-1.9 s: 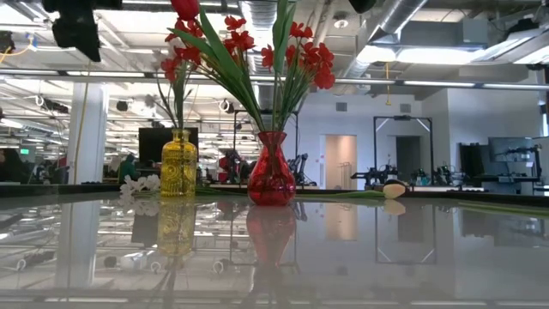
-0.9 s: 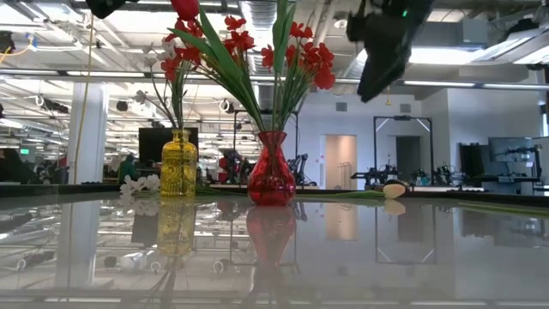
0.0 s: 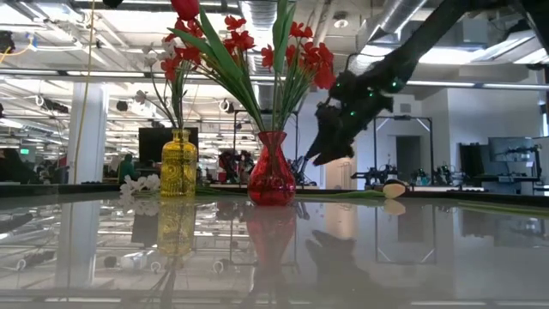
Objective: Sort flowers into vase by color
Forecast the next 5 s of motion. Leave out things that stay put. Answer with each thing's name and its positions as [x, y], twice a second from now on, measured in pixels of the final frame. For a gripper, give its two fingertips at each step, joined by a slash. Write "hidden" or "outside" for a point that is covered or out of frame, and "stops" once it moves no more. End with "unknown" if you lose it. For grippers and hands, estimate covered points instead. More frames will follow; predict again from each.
robot's left gripper: outside outside outside outside outside [180, 12]/[187, 9] [179, 72]/[188, 71] [181, 120]/[190, 120] [187, 152]/[195, 152] [201, 158]/[203, 158] [194, 176]/[190, 176]
robot's right gripper: [303, 157]/[309, 166] [274, 171]/[279, 175] [261, 185]/[267, 187] stops

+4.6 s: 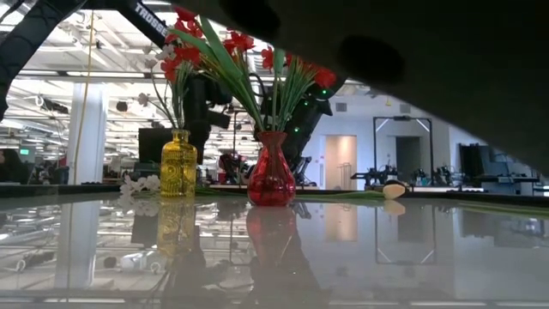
white flower bunch: [176, 187] [174, 187] [172, 187] [175, 180] [177, 174] [174, 134] [167, 73] [176, 21] hidden hidden hidden
robot's left gripper: [198, 164]/[198, 164] [193, 178]/[189, 179] [186, 186]/[180, 187] [188, 188]/[183, 189] [189, 179]/[189, 179] [192, 147]/[192, 147] [193, 95]/[193, 95] [191, 37]/[191, 37] outside outside outside
robot's right gripper: [263, 187]/[266, 189] [263, 187]/[266, 189] [263, 187]/[266, 189] [263, 187]/[266, 189] [272, 159]/[274, 162] [286, 143]/[287, 147] [288, 144]/[290, 149] [299, 136]/[302, 136] [308, 76]/[312, 76] [313, 19]/[315, 15] outside

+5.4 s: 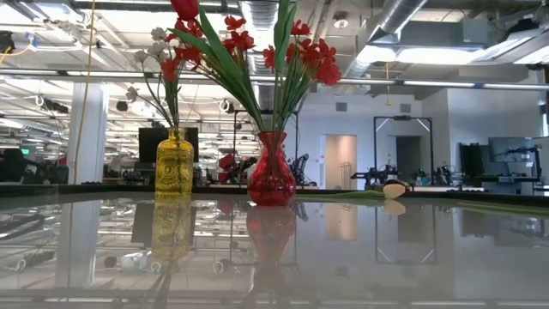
white flower bunch: hidden [45, 15] [72, 23] [99, 33] [94, 36] [107, 43] [129, 9] hidden hidden hidden hidden
robot's left gripper: outside outside [69, 13]/[69, 12] [81, 45]/[81, 45] [94, 55]/[94, 55] [112, 50]/[102, 24] outside outside outside outside outside
robot's right gripper: outside outside outside [277, 35]/[249, 2] [261, 52]/[252, 39] [289, 60]/[285, 57] [363, 53]/[357, 52] outside outside outside outside

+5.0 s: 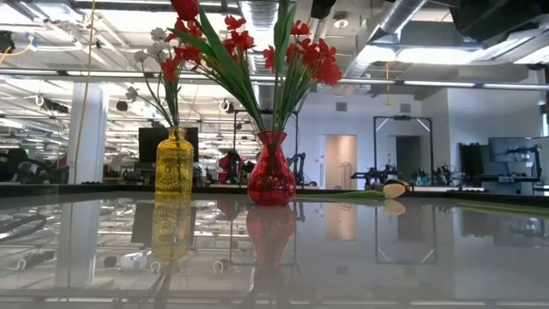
white flower bunch: hidden hidden hidden hidden hidden [202, 30] [199, 37] [195, 47] [193, 53] [189, 61] [186, 69]
robot's left gripper: outside outside outside outside outside [200, 37]/[200, 37] [202, 53]/[202, 53] [199, 68]/[199, 68] [196, 75]/[196, 75] [195, 79]/[196, 79] [191, 90]/[191, 90]
robot's right gripper: outside outside outside outside outside/[262, 8] outside/[263, 17] [267, 10]/[267, 32] [270, 11]/[269, 34] [270, 12]/[269, 34] [272, 7]/[270, 31] [273, 12]/[271, 35]

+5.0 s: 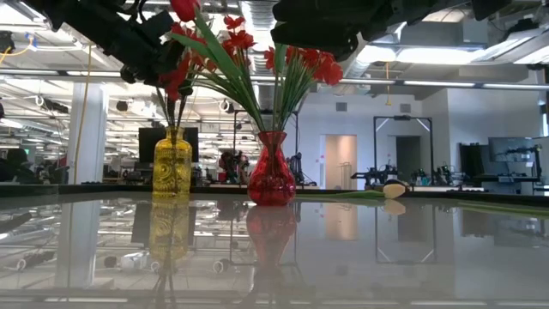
white flower bunch: [186, 69] [184, 74] [182, 79] [178, 81] [174, 82] [170, 84] [167, 85] stops
robot's left gripper: [191, 90]/[191, 90] [188, 105]/[188, 105] [188, 102]/[191, 102] [177, 91]/[181, 90] [164, 96]/[167, 94] [141, 100]/[141, 96] [112, 103]/[109, 96] [87, 44]/[73, 29] [87, 8]/outside [90, 15]/outside [90, 15]/outside
robot's right gripper: [273, 12]/[271, 35] [274, 9]/[272, 33] [274, 10]/[272, 33] [274, 10]/[272, 35] [277, 9]/[275, 35] [363, 39]/[355, 59] [488, 58]/[436, 72] outside/[492, 114] outside outside outside

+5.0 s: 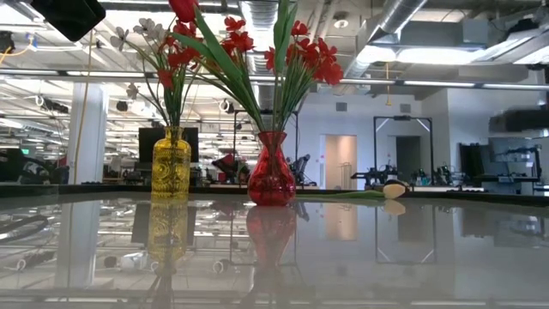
green flower stem with long leaves: hidden [537, 77] hidden hidden hidden hidden [134, 22] [137, 15] [136, 16] [132, 13] [136, 7]
robot's left gripper: [90, 15]/outside outside outside outside outside outside outside outside outside outside outside

